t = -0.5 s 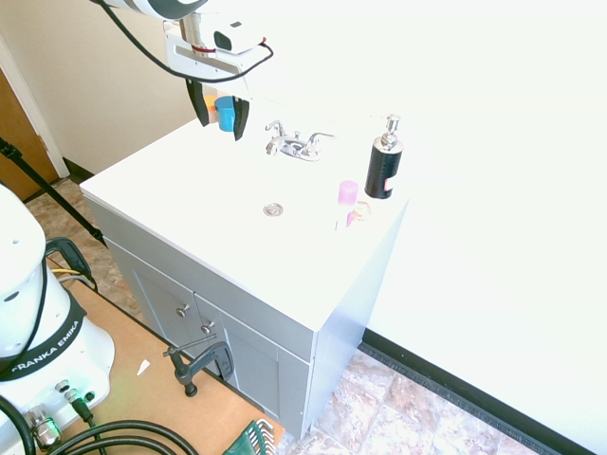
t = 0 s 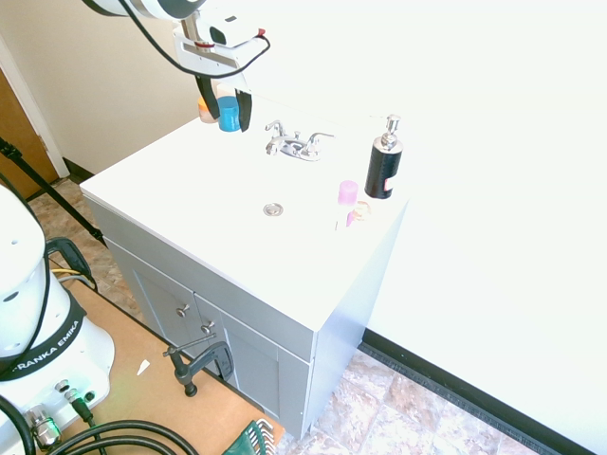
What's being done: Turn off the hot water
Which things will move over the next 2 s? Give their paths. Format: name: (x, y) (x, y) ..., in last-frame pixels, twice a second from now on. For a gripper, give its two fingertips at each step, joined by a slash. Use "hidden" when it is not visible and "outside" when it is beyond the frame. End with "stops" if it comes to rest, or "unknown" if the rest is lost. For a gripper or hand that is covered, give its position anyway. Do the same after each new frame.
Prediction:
robot gripper: (216, 118)/(244, 131) (266, 117)/(287, 126) (282, 128)/(302, 134) (273, 129)/(292, 137) (266, 121)/(286, 129)

